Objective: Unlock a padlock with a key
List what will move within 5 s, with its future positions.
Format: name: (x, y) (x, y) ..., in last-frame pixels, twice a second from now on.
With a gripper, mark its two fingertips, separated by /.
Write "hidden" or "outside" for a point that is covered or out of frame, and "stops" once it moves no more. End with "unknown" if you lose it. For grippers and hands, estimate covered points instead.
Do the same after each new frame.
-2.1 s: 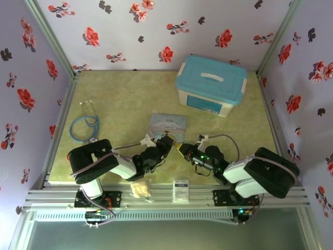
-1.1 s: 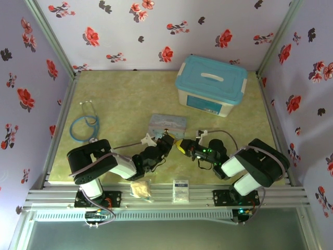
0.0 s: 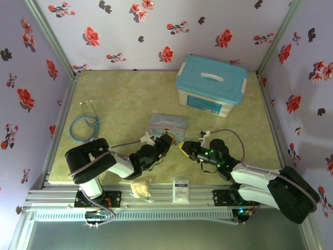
brass padlock: (171, 136) (171, 135) (172, 136) (170, 140) (168, 142) (168, 142) (168, 141) (168, 139) (169, 139) (165, 147) (162, 150)
small brass key: (176, 143) (176, 143) (176, 143) (174, 146) (171, 148) (172, 148) (172, 148) (173, 147) (172, 146) (169, 153) (166, 157)
robot's left gripper: (173, 136)/(173, 135) (173, 136)/(174, 135) (175, 136)/(176, 135) (173, 141)/(173, 139) (170, 142)/(171, 141) (170, 143)/(171, 142) (170, 142)/(170, 141) (171, 141)/(171, 140) (171, 140)/(172, 139) (168, 146)/(169, 145) (167, 149)/(169, 148)
robot's right gripper: (179, 146)/(181, 147) (178, 146)/(179, 146) (179, 146)/(179, 146) (185, 152)/(192, 150) (176, 157)/(181, 150) (174, 152)/(176, 149) (172, 150)/(173, 150) (173, 150)/(173, 150) (174, 150)/(175, 149) (180, 149)/(188, 145) (180, 146)/(189, 143)

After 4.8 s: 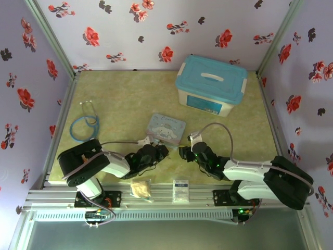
light blue cartoon tin box: (166, 130) (166, 129) (166, 129) (166, 129) (165, 129) (166, 129) (165, 129) (166, 129) (169, 128) (171, 127) (172, 126)
brass padlock: (163, 149) (162, 151) hidden hidden hidden (160, 152) (159, 152) (161, 152) (167, 152) (172, 151) (176, 148)
small brass key: (168, 156) (164, 159) hidden hidden hidden (160, 160) (160, 160) (160, 160) hidden hidden hidden
robot's left gripper: (167, 149)/(168, 148) (164, 150)/(166, 149) (157, 153)/(161, 153) (158, 153)/(162, 154) (163, 154)/(168, 156) (142, 139)/(156, 138) (141, 141)/(154, 139) (141, 141)/(154, 139) (143, 141)/(156, 140) (151, 126)/(165, 126) (152, 125)/(162, 126)
robot's right gripper: (181, 147)/(190, 143) (181, 145)/(190, 142) (182, 144)/(190, 141) (182, 144)/(191, 141) (184, 144)/(192, 141) (173, 153)/(182, 150) (160, 155)/(168, 152) (161, 154)/(165, 153) (168, 154)/(170, 154) (171, 151)/(173, 152) (170, 146)/(171, 146)

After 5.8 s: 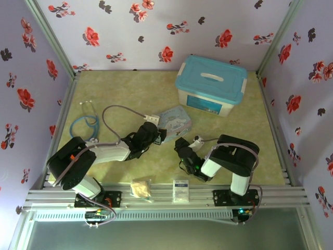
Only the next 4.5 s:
light blue cartoon tin box: (173, 123) (171, 123) (168, 123) (167, 123) stops
brass padlock: (182, 142) (183, 142) (184, 141) (187, 142) (191, 145) (195, 146) (198, 146) stops
small brass key: hidden hidden hidden hidden hidden (194, 154) (199, 154) (202, 154) stops
robot's left gripper: (156, 127)/(164, 129) (156, 128)/(164, 130) (152, 127)/(160, 128) (143, 121)/(152, 122) (142, 120)/(152, 120) (137, 116)/(150, 117) (135, 118)/(148, 118) (112, 114)/(131, 112) (88, 121)/(107, 119) (86, 119)/(104, 115)
robot's right gripper: (180, 138)/(181, 139) (183, 135)/(184, 136) (185, 135)/(186, 136) (181, 145)/(183, 146) (189, 149)/(190, 149) (192, 150)/(197, 150) (199, 151)/(206, 151) (201, 135)/(217, 136) (226, 125)/(243, 127) (229, 120)/(245, 124)

